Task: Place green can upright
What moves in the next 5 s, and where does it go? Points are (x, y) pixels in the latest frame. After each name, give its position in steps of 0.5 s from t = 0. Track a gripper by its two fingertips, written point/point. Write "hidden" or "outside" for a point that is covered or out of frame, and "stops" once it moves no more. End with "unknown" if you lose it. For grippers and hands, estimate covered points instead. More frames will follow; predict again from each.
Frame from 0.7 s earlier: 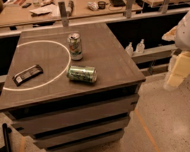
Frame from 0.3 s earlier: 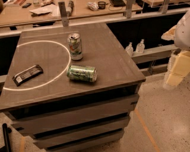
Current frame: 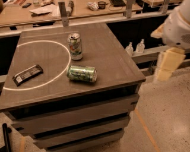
green can: (82, 74) (82, 74) (82, 74) (82, 74) (82, 74) (82, 74) (82, 74) (82, 74) (82, 74) (83, 75) (87, 73)
robot gripper: (158, 83)/(151, 35) (127, 74)/(118, 35) (103, 72)/(96, 35) (85, 74)/(81, 39) (75, 80)/(74, 45) (74, 81)/(73, 46) (72, 84)/(72, 50) (71, 86)/(73, 54) (71, 86)/(73, 60) (71, 85)/(74, 68) (75, 82)/(78, 68)

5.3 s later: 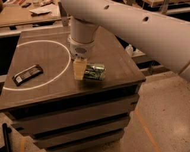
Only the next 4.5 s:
green can: (90, 71) (95, 64) (98, 62) (103, 62) (110, 56) (114, 57) (117, 57) (119, 58) (116, 62) (115, 62)
robot gripper: (79, 79)/(81, 66) (84, 73)/(86, 59) (86, 70)/(88, 57) (92, 67)/(93, 53) (101, 58)/(101, 45) (107, 57)/(106, 44) (113, 56)/(111, 42) (116, 57)/(114, 43) (113, 61)/(111, 48) (112, 60)/(111, 47)

